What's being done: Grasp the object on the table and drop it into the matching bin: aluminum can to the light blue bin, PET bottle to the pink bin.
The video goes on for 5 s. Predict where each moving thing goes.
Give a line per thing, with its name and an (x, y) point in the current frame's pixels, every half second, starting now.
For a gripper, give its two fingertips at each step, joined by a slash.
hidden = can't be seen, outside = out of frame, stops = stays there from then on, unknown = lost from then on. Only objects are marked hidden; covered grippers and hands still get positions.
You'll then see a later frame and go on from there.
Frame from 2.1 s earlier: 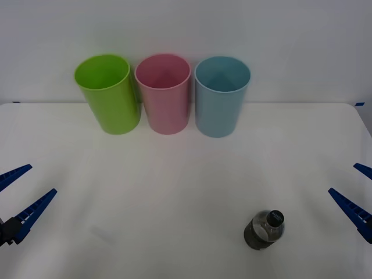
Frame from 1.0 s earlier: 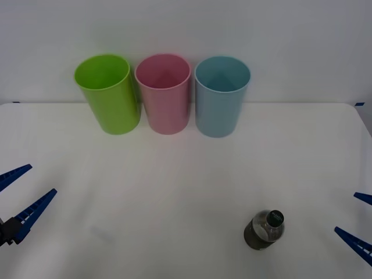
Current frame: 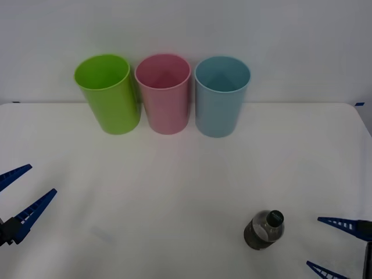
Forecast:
PET bottle with black cap: (263, 230) (263, 230) (263, 230) (263, 230) (263, 230) (263, 230) (262, 229) (258, 216) (252, 194) (244, 161) (232, 120)
robot's right gripper: (311, 261)/(321, 221) (281, 252)/(292, 215) (262, 252)/(272, 215) (249, 248)/(261, 212) (242, 246)/(254, 210) (244, 238)/(252, 215) (247, 231)/(250, 221) (241, 215)/(245, 205) (234, 195)/(238, 185) (230, 171)/(235, 161) (218, 129)/(224, 120)

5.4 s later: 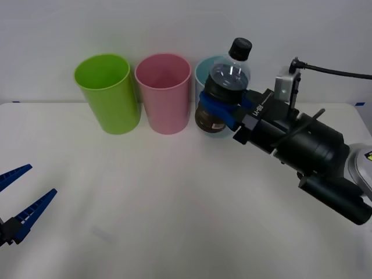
PET bottle with black cap: (223, 87) (198, 62) (173, 38) (160, 28) (158, 23) (159, 37) (165, 95) stops
robot's right gripper: (202, 88)/(210, 82) (181, 57)/(189, 53) (157, 37)/(166, 35) (147, 28)/(156, 26) (146, 25)/(155, 24) (138, 28)/(164, 23) (135, 32)/(170, 25) (146, 42)/(180, 31) (166, 70)/(200, 52) (204, 118)/(235, 92) (243, 163)/(272, 132)

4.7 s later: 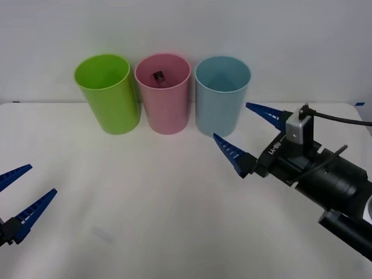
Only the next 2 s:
robot's right gripper: (217, 134)/(247, 106) (257, 177)/(286, 146) (297, 215)/(323, 180) (319, 235)/(342, 200) (321, 246)/(344, 210)

